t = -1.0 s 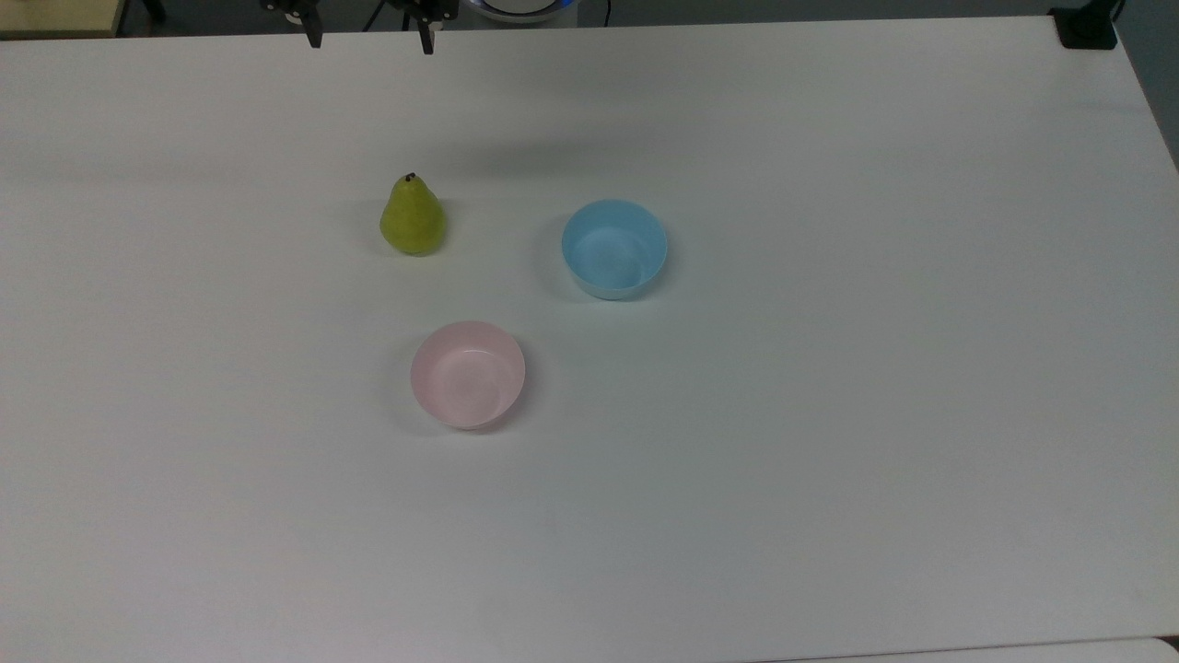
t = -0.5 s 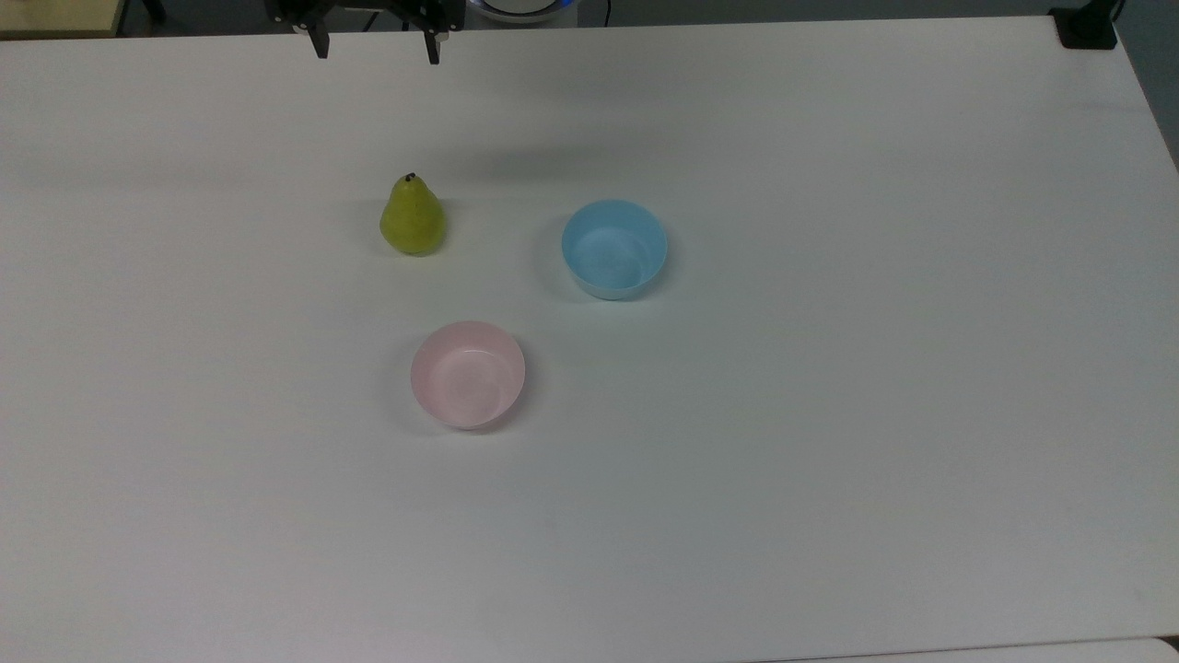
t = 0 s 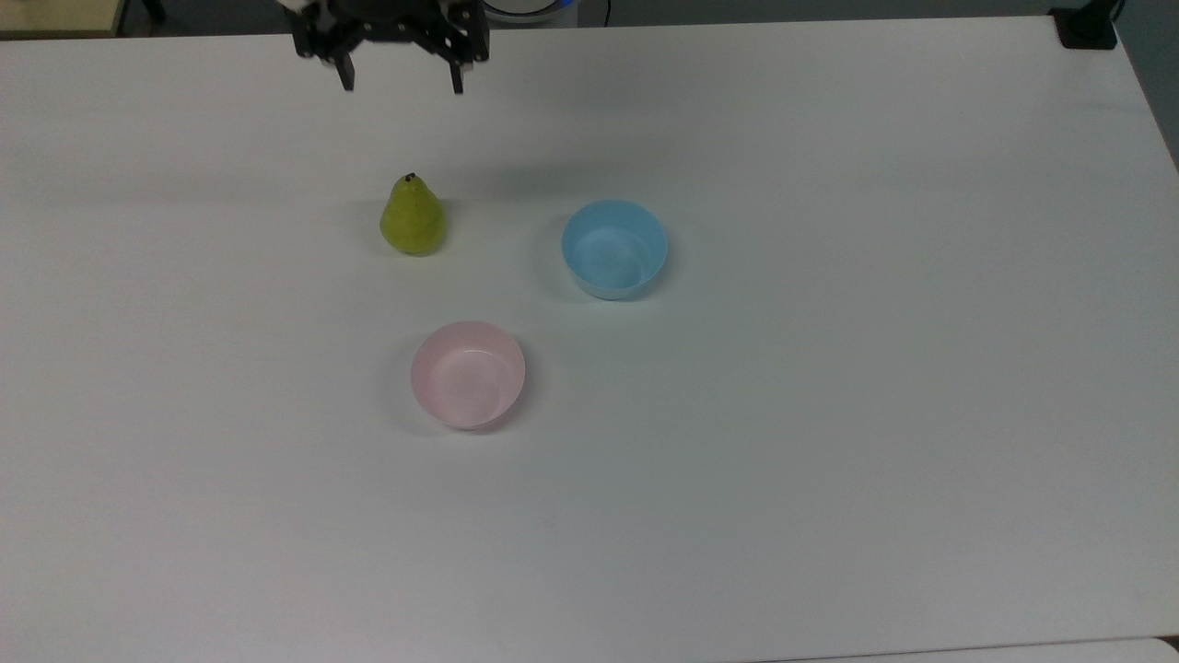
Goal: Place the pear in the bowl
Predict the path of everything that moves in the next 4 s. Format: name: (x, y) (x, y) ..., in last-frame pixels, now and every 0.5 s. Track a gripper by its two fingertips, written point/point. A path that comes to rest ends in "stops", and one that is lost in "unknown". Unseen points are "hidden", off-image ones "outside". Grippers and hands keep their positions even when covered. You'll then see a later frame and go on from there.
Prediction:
green pear: (413, 217) (413, 217) (413, 217) (413, 217) (421, 219) (460, 314) (467, 369) (490, 379) (490, 379)
gripper: (357, 85)/(454, 88) (389, 194)/(474, 193) (381, 224)/(456, 219) (385, 228)/(443, 224) (386, 226)/(452, 224) (427, 314)/(492, 318) (431, 365)/(495, 374) (439, 367)/(522, 377) (350, 228)/(442, 244)

